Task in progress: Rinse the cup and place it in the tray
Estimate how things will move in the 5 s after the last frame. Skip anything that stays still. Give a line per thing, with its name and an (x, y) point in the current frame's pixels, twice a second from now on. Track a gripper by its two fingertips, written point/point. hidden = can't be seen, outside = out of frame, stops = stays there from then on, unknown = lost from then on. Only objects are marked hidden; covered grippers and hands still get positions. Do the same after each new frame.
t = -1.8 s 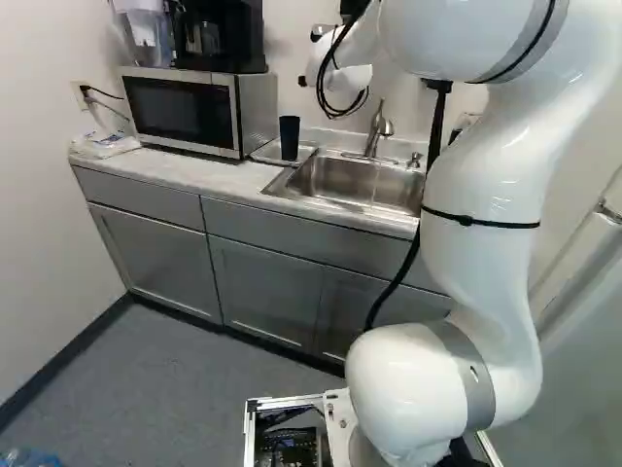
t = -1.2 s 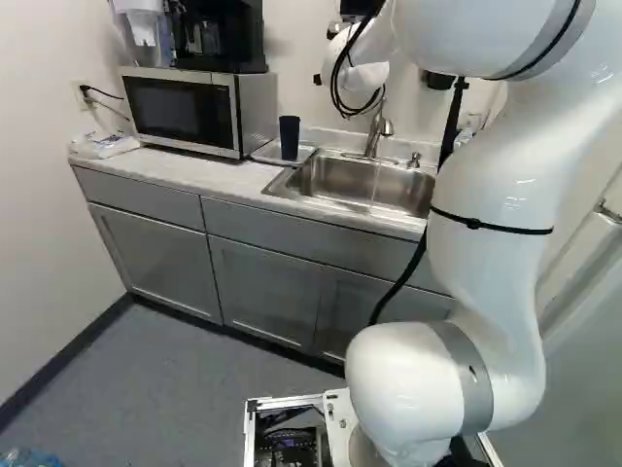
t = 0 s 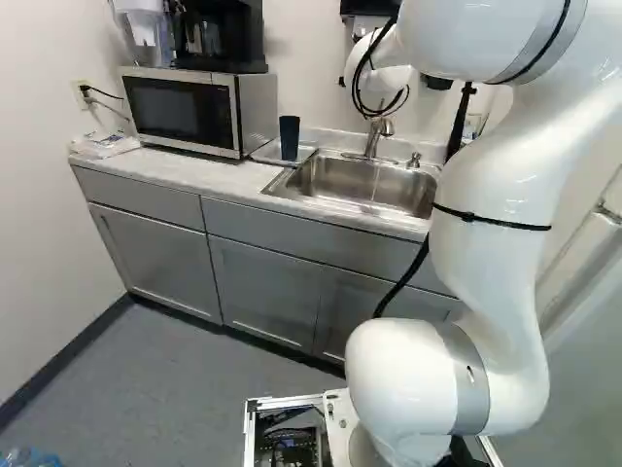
robot gripper: (348, 90)/(383, 95) (347, 91)/(381, 97) (348, 94)/(382, 100) (348, 95)/(382, 100) (347, 97)/(382, 101) (347, 98)/(381, 102) (346, 101)/(380, 105) (346, 103)/(380, 108) (346, 103)/(380, 109) (349, 101)/(383, 109) (357, 102)/(390, 113)

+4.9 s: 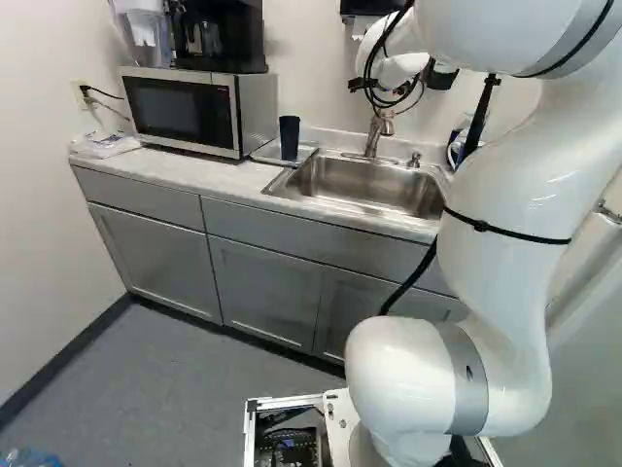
robot gripper: (356, 100)/(389, 111) (361, 111)/(397, 120) (366, 122)/(405, 130) (369, 131)/(411, 138) (370, 139)/(414, 143) (370, 146)/(417, 149) stops

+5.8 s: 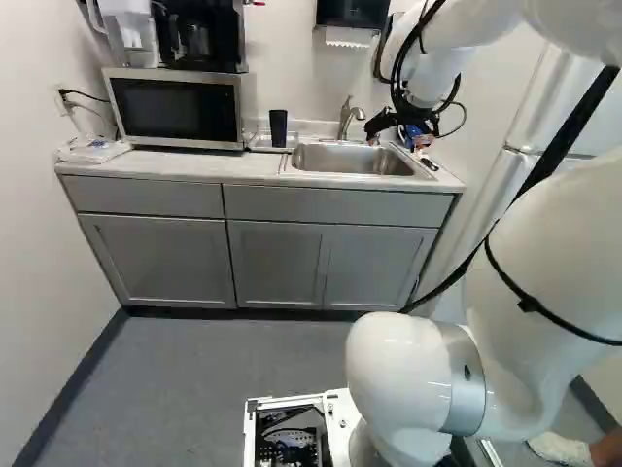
robot gripper: (370, 146)/(417, 149) (370, 146)/(417, 149) (370, 146)/(417, 149) (370, 145)/(417, 149) (368, 147)/(415, 151) (363, 152)/(410, 158) (357, 160)/(403, 169) (349, 180)/(391, 195) (340, 199)/(380, 221) (337, 216)/(376, 242) (334, 234)/(372, 262)

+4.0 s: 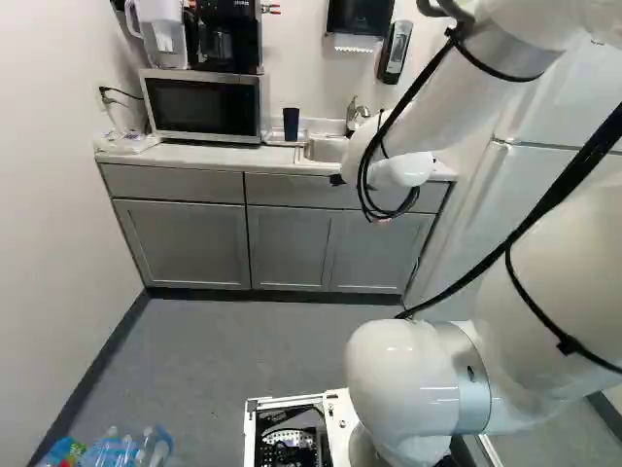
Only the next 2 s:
robot gripper: (340, 199)/(380, 221) (337, 216)/(376, 242) (334, 234)/(372, 262) (332, 244)/(370, 274) (331, 250)/(369, 279)

